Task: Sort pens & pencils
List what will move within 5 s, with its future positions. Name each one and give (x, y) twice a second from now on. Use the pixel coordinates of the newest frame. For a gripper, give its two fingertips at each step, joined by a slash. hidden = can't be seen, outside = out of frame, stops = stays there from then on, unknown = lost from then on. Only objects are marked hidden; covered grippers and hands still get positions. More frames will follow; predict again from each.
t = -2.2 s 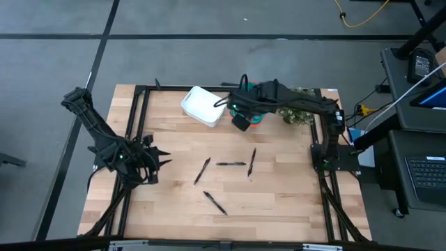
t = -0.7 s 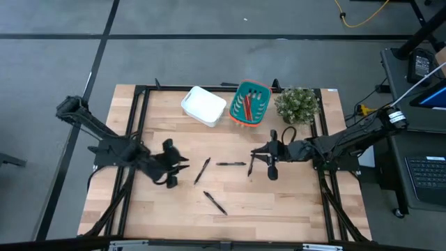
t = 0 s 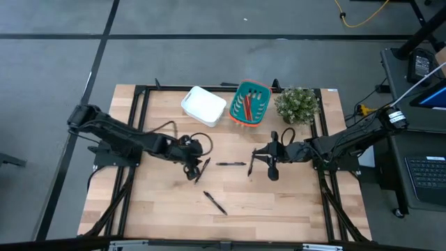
black pen: (202, 171) (202, 171) hidden hidden hidden (208, 171) (206, 161) (205, 148) (203, 135) (202, 121) (203, 114)
robot's left gripper: (201, 157)/(202, 161) (199, 163)/(201, 167) (200, 170)/(202, 173) (200, 171)/(202, 174) (200, 171)/(201, 174) (202, 171)/(202, 172) (205, 161)/(205, 161) (202, 147)/(202, 148) (199, 123)/(199, 124) (200, 114)/(200, 115) (199, 108)/(199, 109)
robot's right gripper: (252, 156)/(253, 153) (254, 157)/(254, 154) (254, 158)/(254, 155) (254, 159)/(254, 156) (255, 165)/(255, 162) (256, 169)/(256, 166) (257, 173)/(257, 170) stops

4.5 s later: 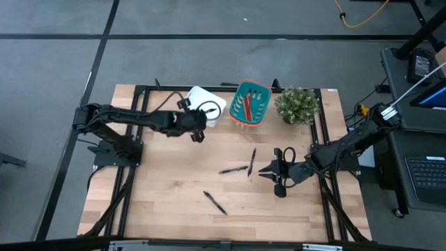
black pen: (202, 121) (203, 114) (204, 107) (205, 107) (205, 113) stops
robot's left gripper: (200, 114)/(200, 115) (199, 108)/(199, 109) (202, 103)/(202, 104) (204, 107)/(205, 107) (201, 109)/(201, 112) (202, 101)/(203, 105) (206, 109)/(207, 114) (217, 129)/(217, 134) (209, 163)/(208, 169) (208, 181)/(206, 186) (215, 188)/(212, 193)
robot's right gripper: (259, 175)/(259, 172) (259, 175)/(259, 172) (259, 175)/(259, 171) (258, 174)/(259, 170) (258, 174)/(259, 171) (259, 174)/(259, 171) (258, 174)/(259, 171) (265, 184)/(265, 181) (268, 190)/(268, 187) (267, 188)/(267, 185) (265, 187)/(265, 183)

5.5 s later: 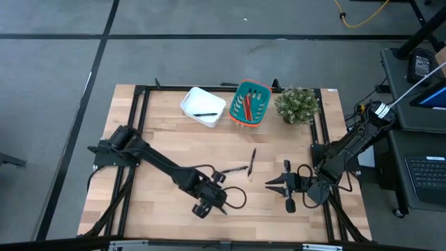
black pen: (215, 203) (215, 203) hidden hidden (215, 203) hidden hidden (210, 195) (203, 183) (197, 167) (198, 151)
robot's left gripper: (219, 196)/(217, 200) (218, 199)/(216, 204) (218, 205)/(215, 209) (219, 201)/(216, 205) (217, 199)/(215, 203) (215, 202)/(215, 202) (217, 199)/(217, 200) (215, 195)/(214, 195) (206, 185)/(205, 186) (204, 167)/(204, 168) (206, 148)/(206, 149)
robot's right gripper: (266, 187)/(265, 184) (266, 187)/(265, 184) (264, 190)/(264, 187) (262, 194)/(262, 191) (262, 194)/(262, 191) (262, 194)/(262, 191) (262, 194)/(262, 191) (263, 196)/(262, 193) (262, 197)/(261, 194) (262, 197)/(261, 193) (260, 191)/(260, 188)

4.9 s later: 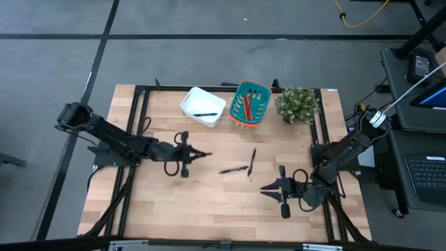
black pen: (197, 155) (198, 136) (198, 117) (199, 113) (200, 109) (202, 106) (203, 108) (204, 109) stops
robot's left gripper: (206, 154)/(206, 155) (205, 130)/(206, 131) (204, 113)/(204, 114) (202, 102)/(202, 103) (204, 105)/(204, 106) (204, 106)/(204, 107) (208, 110)/(208, 111) (205, 107)/(205, 112) (205, 112)/(205, 117) (212, 129)/(211, 134) (222, 153)/(221, 158)
robot's right gripper: (261, 192)/(260, 189) (256, 181)/(256, 177) (252, 171)/(253, 168) (251, 165)/(251, 162) (251, 165)/(252, 162) (251, 165)/(252, 162) (251, 165)/(252, 162) (251, 165)/(252, 162) (251, 165)/(252, 162) (251, 165)/(252, 162) (250, 169)/(251, 166)

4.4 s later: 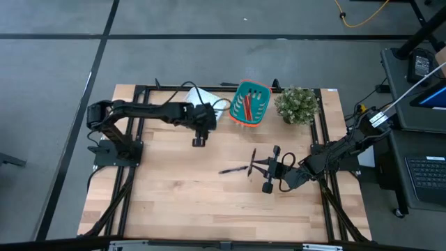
black pen: (233, 169) (233, 169) (233, 169) (233, 169) (233, 169) (233, 169) (234, 171) (233, 172) (229, 170) (225, 164) (216, 157)
robot's left gripper: (210, 127)/(209, 131) (220, 148)/(219, 154) (226, 162)/(226, 167) (228, 166)/(228, 171) (229, 167)/(229, 172) (231, 168)/(230, 173) (229, 170)/(228, 173) (228, 171)/(228, 172) (228, 168)/(228, 169) (224, 160)/(223, 161) (216, 153)/(216, 154)

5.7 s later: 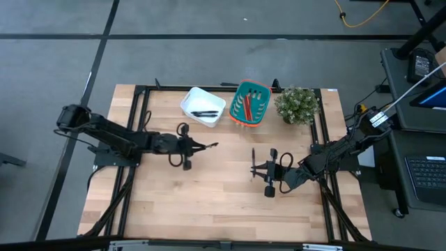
black pen: (203, 148) (201, 134) (198, 119) (197, 109) (200, 107) (203, 106) stops
robot's left gripper: (206, 147)/(206, 148) (205, 132)/(205, 133) (200, 116)/(200, 117) (195, 105)/(196, 106) (196, 101)/(197, 102) (200, 107)/(201, 108) (203, 108)/(204, 110) (203, 106)/(204, 110) (205, 109)/(206, 113) (201, 146)/(200, 152) (188, 157)/(187, 162)
robot's right gripper: (250, 171)/(251, 168) (250, 171)/(251, 168) (250, 171)/(251, 168) (250, 171)/(251, 168) (249, 165)/(249, 162) (248, 165)/(248, 162) (248, 166)/(248, 163) (248, 168)/(248, 165) (248, 168)/(248, 165) (247, 168)/(247, 166) (247, 159)/(249, 157)

